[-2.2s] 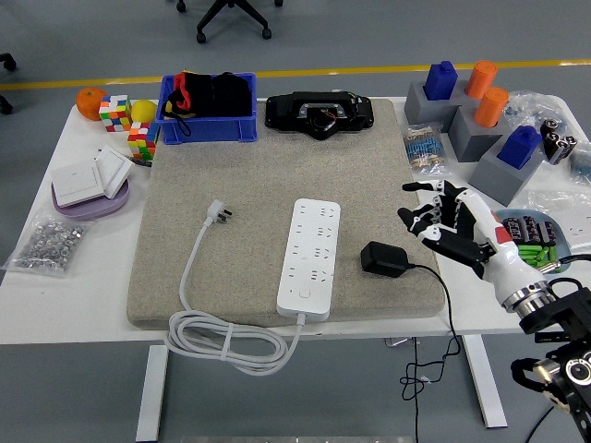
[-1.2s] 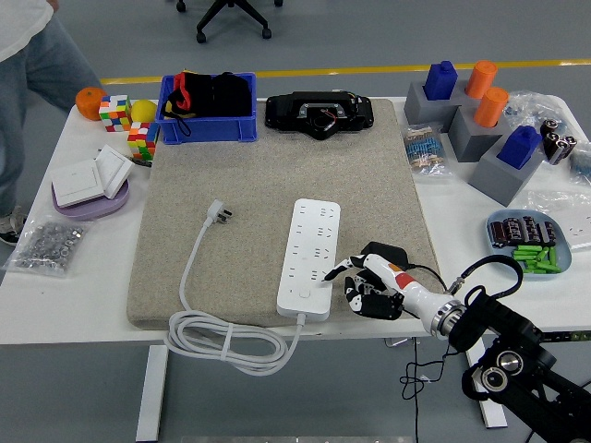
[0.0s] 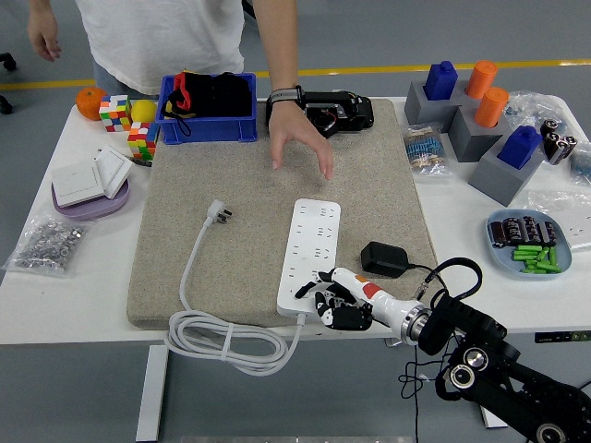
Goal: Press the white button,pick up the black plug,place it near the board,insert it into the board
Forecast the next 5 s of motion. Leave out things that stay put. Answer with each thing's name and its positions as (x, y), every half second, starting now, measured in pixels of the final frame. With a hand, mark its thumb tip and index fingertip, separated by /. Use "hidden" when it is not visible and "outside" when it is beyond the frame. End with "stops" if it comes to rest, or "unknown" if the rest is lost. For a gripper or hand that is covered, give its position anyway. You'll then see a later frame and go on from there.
black and white robot hand: (319, 293)/(297, 296) (324, 286)/(302, 289) (330, 289)/(307, 291) (324, 293)/(303, 295) (327, 285)/(307, 289) (326, 288)/(307, 293) (326, 289)/(307, 297) (327, 287)/(308, 295) (328, 285)/(309, 292) (327, 287)/(308, 294) (326, 282)/(308, 291)
human hand on the left: (57, 55)/(51, 61) (105, 27)/(100, 31) (111, 33)/(105, 38) (111, 42)/(105, 46) (112, 43)/(106, 48) stops
human hand on the right: (275, 167)/(323, 173) (290, 211)/(342, 219) stops

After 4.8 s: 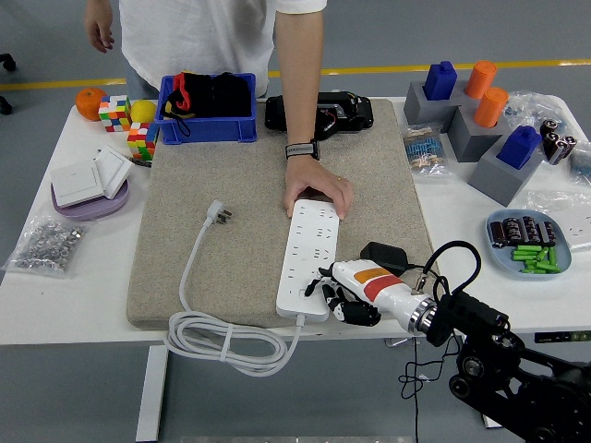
black power adapter plug: (384, 259) (384, 259) (384, 259) (384, 259) (384, 259) (384, 259) (384, 259) (384, 259) (382, 260) (379, 259) (370, 253)
black and white robot hand: (326, 286)/(307, 294) (327, 275)/(309, 285) (355, 218)/(332, 224) (431, 211)/(430, 174) (450, 225)/(480, 162) (399, 231)/(426, 172) (388, 265)/(398, 207) (384, 277)/(383, 229) (380, 276)/(375, 239) (376, 274)/(370, 241) (368, 268)/(363, 233)
human hand on the left: (110, 48)/(104, 53) (111, 47)/(105, 52) (110, 48)/(104, 52) (62, 95)/(57, 113) (251, 243)/(255, 274) (280, 258)/(283, 298) (280, 260)/(284, 299) (278, 263)/(284, 299) (275, 267)/(284, 299) stops
human hand on the right: (289, 216)/(341, 218) (290, 216)/(342, 218) (290, 216)/(342, 217) (332, 63)/(347, 73) (279, 96)/(295, 99) stops

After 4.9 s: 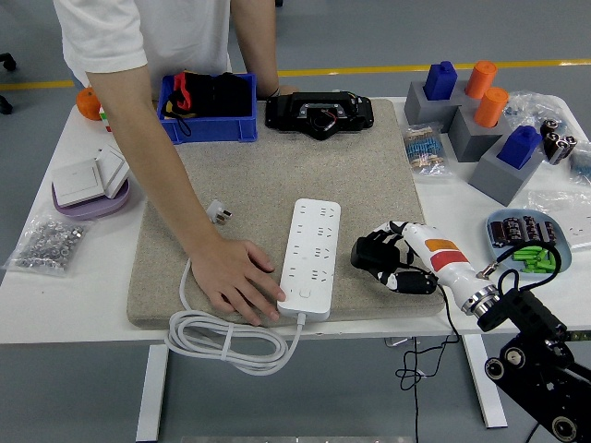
black power adapter plug: (375, 256) (352, 240) (329, 244) (325, 246) (332, 244) stops
black and white robot hand: (373, 271)/(368, 236) (350, 256)/(344, 221) (328, 260)/(320, 225) (325, 261)/(317, 226) (331, 259)/(324, 224) (332, 262)/(325, 227) (333, 264)/(326, 227) (331, 271)/(324, 228) (327, 272)/(319, 225) (319, 263)/(314, 213) (315, 279)/(312, 236)

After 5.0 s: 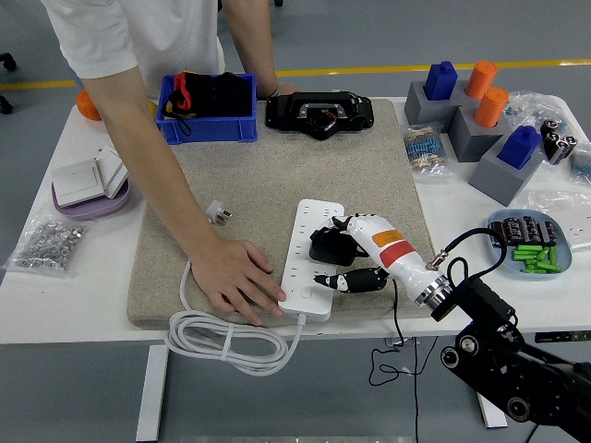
black and white robot hand: (315, 279)/(312, 236) (314, 282)/(311, 237) (323, 257)/(320, 218) (375, 221)/(380, 183) (459, 211)/(477, 173) (511, 190)/(537, 153) (530, 190)/(561, 156) (530, 194)/(559, 162) (530, 195)/(558, 164) (528, 195)/(555, 165) (528, 197)/(552, 167)
human hand on the left: (272, 269)/(285, 299) (271, 271)/(284, 300) (234, 235)/(247, 266) (82, 84)/(92, 114) (96, 17)/(91, 26) outside outside outside outside outside outside

